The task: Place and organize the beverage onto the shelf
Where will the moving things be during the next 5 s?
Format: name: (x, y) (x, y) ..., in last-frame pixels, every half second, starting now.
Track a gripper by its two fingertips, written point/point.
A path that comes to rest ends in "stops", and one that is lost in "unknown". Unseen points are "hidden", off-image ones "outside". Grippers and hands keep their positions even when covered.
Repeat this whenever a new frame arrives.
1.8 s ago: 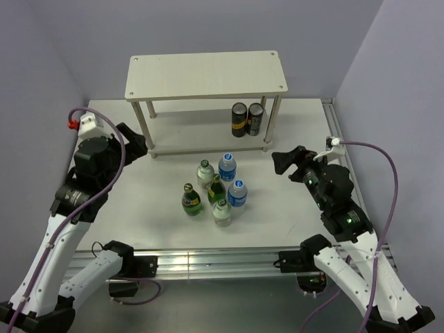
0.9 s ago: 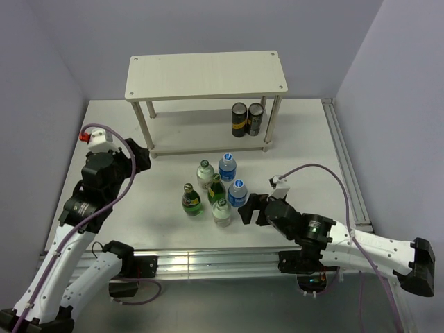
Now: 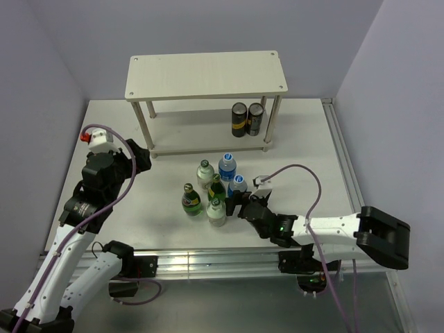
blue-label plastic bottle: (237, 190) (237, 190) (238, 189) (240, 186) (234, 160) (227, 114) (254, 64) (269, 33) (267, 38) (265, 42) (264, 45)
robot's right gripper: (226, 198)/(247, 197) (226, 198)/(249, 197) (224, 190)/(247, 190) (229, 185)/(244, 187) (233, 171)/(250, 176) (217, 112)/(237, 116) (251, 63)/(274, 64) (262, 40)/(283, 43) (259, 46)/(278, 51) (253, 46)/(277, 52) (247, 56)/(273, 61)

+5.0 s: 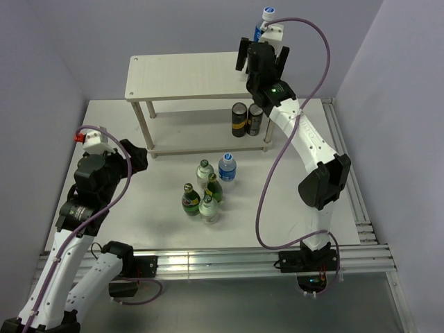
blue-label plastic bottle: (227, 169) (227, 169) (227, 169) (227, 169) (227, 169) (230, 140) (233, 110) (235, 79) (237, 51) stops
green glass bottle: (214, 189) (214, 189) (214, 189) (210, 188) (205, 187) stops
robot's right gripper: (247, 56)/(273, 61) (244, 71)/(273, 75) (223, 174)/(246, 168) (219, 191)/(241, 186) (216, 181)/(238, 179) (220, 173)/(234, 173) (224, 155)/(239, 154) (221, 64)/(241, 67) (228, 64)/(246, 65) (229, 62)/(247, 64) (226, 67)/(253, 70)

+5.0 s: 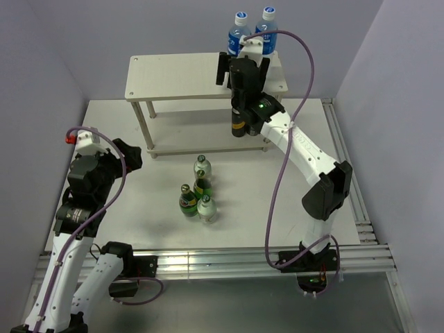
robot's left gripper: (115, 156)/(139, 148) (113, 156)/(137, 148) (141, 155)/(166, 153) (160, 190)/(187, 189) (160, 210)/(185, 208) (174, 204)/(198, 203) (175, 198)/(199, 198) (178, 199)/(200, 199) (178, 199)/(197, 199) (175, 178)/(196, 177) (142, 108)/(167, 104)
robot's right gripper: (226, 68)/(253, 71) (222, 96)/(250, 98) (225, 160)/(251, 160) (238, 173)/(264, 174) (247, 175)/(272, 177) (248, 178)/(273, 180) (250, 180)/(274, 182) stops

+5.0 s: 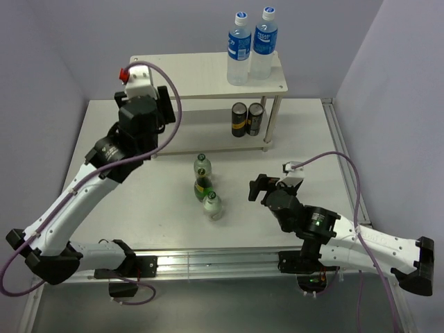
clear bottle with green cap: (212, 206) (212, 206) (212, 206) (212, 206) (212, 206) (212, 206) (212, 206) (218, 207) (225, 209) stops
robot's left gripper: (141, 104)/(166, 101) (132, 77)/(155, 74) (134, 69)/(156, 65) (131, 68)/(159, 63) (126, 76)/(154, 70) (127, 104)/(156, 99) (166, 174)/(191, 174) (181, 191)/(204, 191) (191, 194)/(214, 194) (192, 188)/(214, 188) (190, 190)/(208, 190)

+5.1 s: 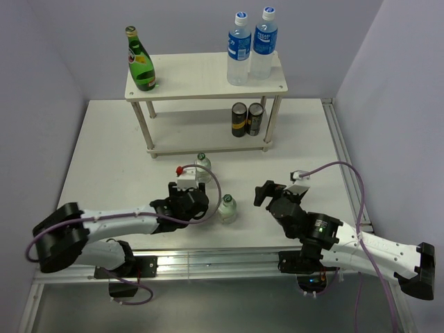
robot's left gripper: (183, 195)/(202, 195) (179, 143)/(201, 143) (169, 81)/(193, 80) (165, 70)/(188, 68) (159, 69)/(181, 68) (158, 68)/(180, 65) (157, 67)/(181, 64) (159, 69)/(184, 65) (161, 74)/(187, 71) (165, 131)/(195, 129) (174, 187)/(198, 188)

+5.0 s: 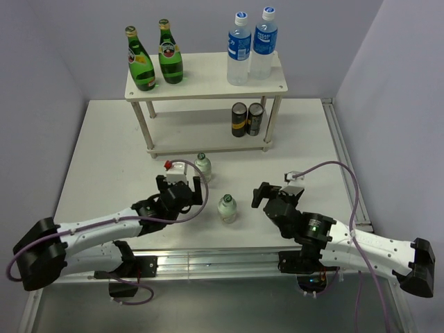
clear bottle with green cap: (203, 169) (203, 169) hidden hidden hidden hidden hidden hidden hidden (164, 130) (164, 130)
robot's left gripper: (176, 187)/(200, 188) (195, 175)/(218, 178) (195, 163)/(212, 164) (177, 150)/(195, 149) (157, 138)/(174, 135) (160, 128)/(176, 125) (157, 127)/(173, 123) (157, 124)/(179, 120) (152, 129)/(175, 123) (156, 150)/(180, 145) (172, 180)/(197, 178)

